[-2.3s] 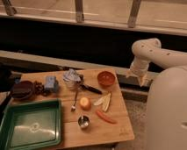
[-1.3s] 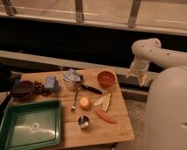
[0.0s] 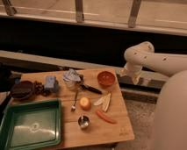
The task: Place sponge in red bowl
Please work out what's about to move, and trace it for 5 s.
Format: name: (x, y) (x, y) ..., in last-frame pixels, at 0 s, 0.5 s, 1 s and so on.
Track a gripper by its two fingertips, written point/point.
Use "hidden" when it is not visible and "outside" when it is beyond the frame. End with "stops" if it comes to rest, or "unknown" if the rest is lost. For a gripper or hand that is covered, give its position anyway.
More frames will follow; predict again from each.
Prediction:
robot's right gripper: (123, 76)/(138, 84) (108, 71)/(124, 77) (96, 68)/(113, 72) (88, 68)/(105, 70) (88, 68)/(105, 70) (74, 68)/(90, 69) (56, 70)/(73, 71) (41, 75)/(58, 74) (39, 75)/(56, 74) (40, 80)/(57, 78) (39, 84)/(55, 82)

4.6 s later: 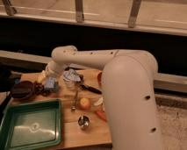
blue sponge: (50, 83) (49, 83) (49, 83) (49, 83) (49, 83) (49, 83) (49, 82) (47, 81) (46, 78) (46, 74) (55, 67)
robot's right gripper: (41, 81)/(57, 80) (39, 84)/(55, 82) (42, 83)/(58, 81) (44, 83)/(59, 81) (45, 85)/(60, 83) (43, 87)/(58, 84) (47, 86)/(54, 84) (52, 83)/(53, 83) (52, 79)/(53, 79) (51, 75)/(52, 75) (56, 68)/(58, 67)

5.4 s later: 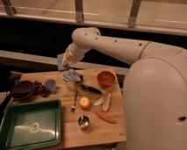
blue sponge: (63, 62) (79, 62) (91, 68) (92, 68) (95, 67) (105, 66) (107, 68) (106, 71) (107, 72) stops
robot's right gripper: (68, 65)/(69, 65) (84, 65)/(86, 65) (97, 71)/(98, 71) (98, 71)/(99, 72) (99, 71)/(100, 72) (113, 69)/(114, 70) (112, 71)/(113, 71) (110, 75)/(110, 75) (109, 73)/(114, 77) stops

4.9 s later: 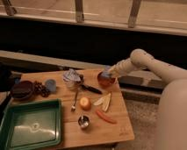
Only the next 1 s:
blue sponge: (107, 72) (107, 72) (107, 78)
robot's right gripper: (110, 74)/(113, 76) (107, 71)/(116, 79) (106, 69)/(118, 80)

